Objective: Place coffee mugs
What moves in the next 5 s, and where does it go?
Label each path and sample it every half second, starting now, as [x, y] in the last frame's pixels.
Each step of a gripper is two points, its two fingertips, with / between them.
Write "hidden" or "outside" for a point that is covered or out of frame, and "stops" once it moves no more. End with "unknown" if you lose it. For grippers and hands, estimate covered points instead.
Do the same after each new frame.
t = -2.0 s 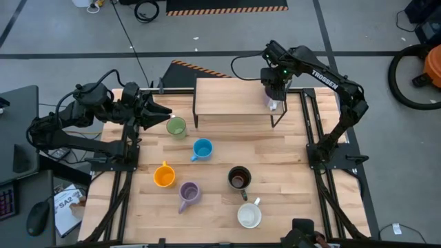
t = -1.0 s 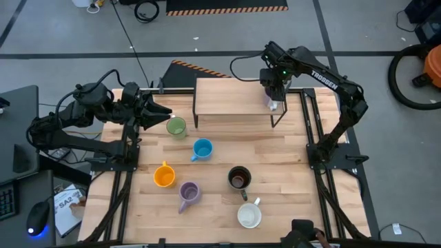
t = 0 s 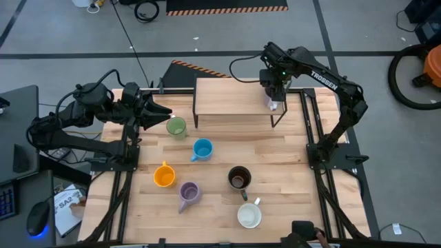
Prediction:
robot's left gripper: [172, 112]/[170, 116] [172, 112]/[170, 116] [172, 112]/[170, 116] [173, 113]/[172, 118] [172, 122]/[173, 126] [181, 133]/[183, 137] [191, 150]/[192, 155] [190, 156]/[192, 160] [193, 159]/[196, 163] [197, 161]/[199, 165] [192, 159]/[195, 162]
robot's right gripper: [272, 93]/[272, 82] [273, 92]/[273, 81] [276, 88]/[277, 77] [276, 89]/[279, 76] [263, 99]/[267, 86] [250, 117]/[251, 104] [241, 142]/[242, 129] [237, 159]/[237, 146] [236, 155]/[237, 143] [235, 157]/[236, 145] [232, 157]/[233, 145]

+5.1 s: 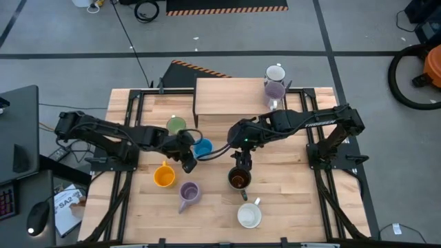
robot's left gripper: [194, 158]/[197, 161] [206, 155]/[208, 159] [207, 153]/[209, 158] [206, 157]/[206, 160] [204, 165]/[203, 165] [201, 167]/[200, 169] [202, 164]/[200, 170] [214, 166]/[216, 171] [217, 161]/[220, 165] [216, 158]/[219, 162] [215, 162]/[218, 167]
robot's right gripper: [231, 157]/[233, 144] [239, 152]/[242, 140] [241, 148]/[244, 136] [240, 148]/[243, 136] [241, 149]/[244, 137] [237, 149]/[240, 137] [238, 149]/[241, 137] [252, 132]/[255, 120] [272, 124]/[275, 111] [272, 130]/[274, 116] [270, 131]/[272, 117]

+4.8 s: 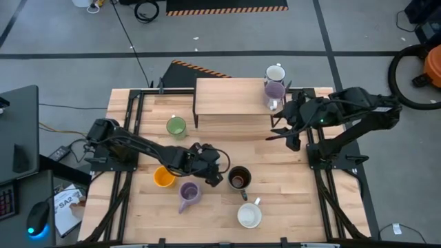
blue mug: hidden hidden hidden hidden [218, 143] [218, 107] hidden [210, 81] [209, 84] [208, 87] [209, 88]
robot's left gripper: [216, 160]/[219, 164] [213, 163]/[216, 168] [211, 166]/[214, 170] [214, 170]/[214, 171] [218, 150]/[218, 151] [219, 116]/[219, 117] [210, 94]/[210, 95] [206, 88]/[206, 89] [205, 90]/[205, 91] [206, 93]/[205, 95] [208, 93]/[206, 96]

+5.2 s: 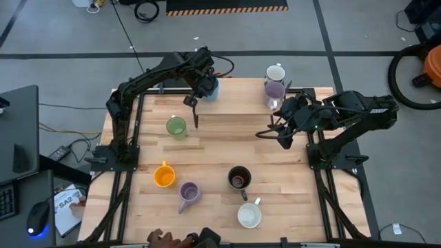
robot's left gripper: [208, 93]/[207, 96] [209, 91]/[207, 97] [210, 82]/[209, 90] [213, 88]/[212, 96] [210, 87]/[210, 94] [214, 89]/[214, 96] [210, 83]/[211, 90] [203, 96]/[203, 100] [193, 103]/[193, 105] [181, 104]/[181, 106] [186, 107]/[187, 109]
robot's right gripper: [268, 126]/[273, 114] [268, 126]/[273, 114] [264, 124]/[269, 111] [263, 122]/[268, 109] [264, 122]/[269, 110] [263, 121]/[268, 109] [248, 116]/[252, 104] [234, 101]/[238, 90] [218, 91]/[223, 80] [210, 93]/[213, 83] [204, 88]/[206, 78]

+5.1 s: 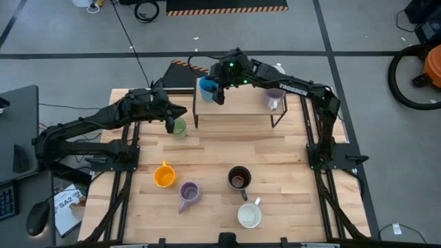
robot's left gripper: [187, 108]/[187, 110] [186, 109]/[186, 111] [186, 110]/[187, 112] [186, 110]/[187, 112] [185, 105]/[186, 107] [186, 94]/[188, 97] [188, 78]/[192, 81] [193, 78]/[196, 81] [192, 81]/[196, 84] [194, 79]/[198, 82] [199, 84]/[202, 87]
robot's right gripper: [203, 89]/[205, 79] [208, 96]/[209, 87] [209, 97]/[210, 89] [209, 94]/[209, 88] [207, 89]/[208, 83] [215, 83]/[217, 77] [223, 81]/[226, 76] [224, 88]/[227, 83] [224, 88]/[227, 83] [223, 92]/[225, 87] [221, 94]/[223, 89]

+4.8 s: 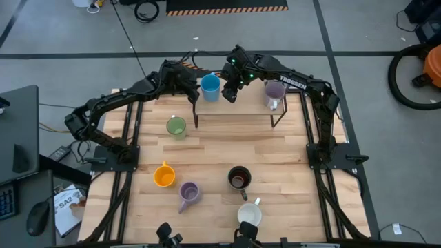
blue mug: [211, 87] [213, 88] [215, 88] [218, 89] [222, 89] [226, 89] [230, 88] [234, 88] [239, 88] [243, 87] [243, 87]
robot's left gripper: [197, 82]/[200, 85] [200, 84]/[203, 88] [201, 84]/[204, 87] [206, 85]/[209, 89] [209, 85]/[212, 88] [214, 83]/[217, 86] [217, 84]/[220, 87] [220, 83]/[223, 86] [227, 80]/[230, 84] [229, 77]/[232, 81] [232, 91]/[234, 95]
robot's right gripper: [221, 92]/[224, 87] [221, 94]/[223, 88] [227, 93]/[229, 88] [229, 93]/[231, 88] [236, 93]/[239, 87] [242, 90]/[245, 85] [245, 88]/[248, 82] [250, 88]/[254, 83] [253, 89]/[256, 84] stops

